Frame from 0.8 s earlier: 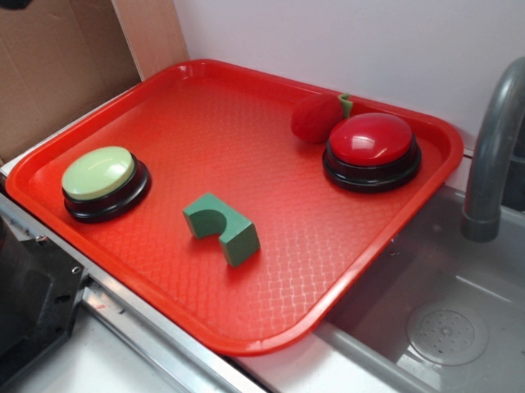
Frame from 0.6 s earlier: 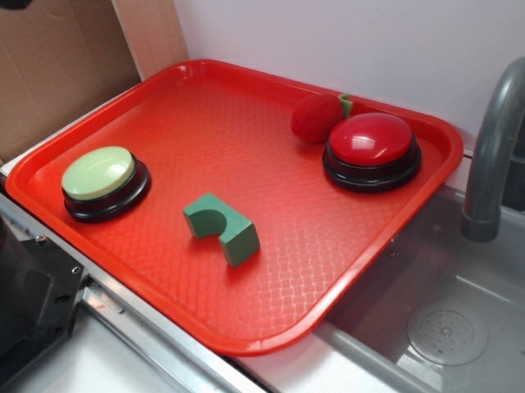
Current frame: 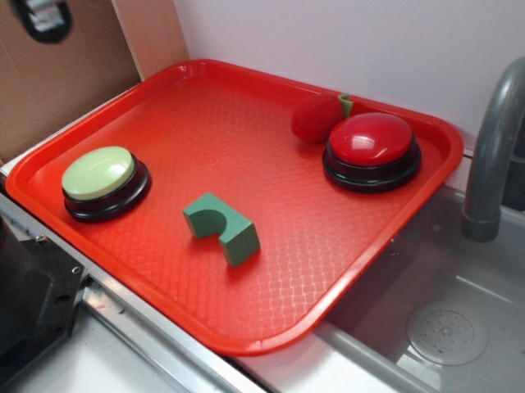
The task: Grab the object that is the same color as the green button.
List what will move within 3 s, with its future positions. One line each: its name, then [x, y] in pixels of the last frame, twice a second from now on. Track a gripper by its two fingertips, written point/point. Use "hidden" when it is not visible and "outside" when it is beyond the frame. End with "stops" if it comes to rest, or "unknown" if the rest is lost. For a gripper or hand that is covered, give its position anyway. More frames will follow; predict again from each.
green arch block: [222, 228] [222, 228] [222, 228] [220, 224] [216, 203] [212, 182] [209, 170]
robot's right gripper: outside/[61, 32] [155, 58]/[135, 106] [234, 145]/[190, 189] [257, 191]/[214, 238] [264, 210]/[226, 252] [245, 206]/[226, 231] [215, 137]/[212, 159]

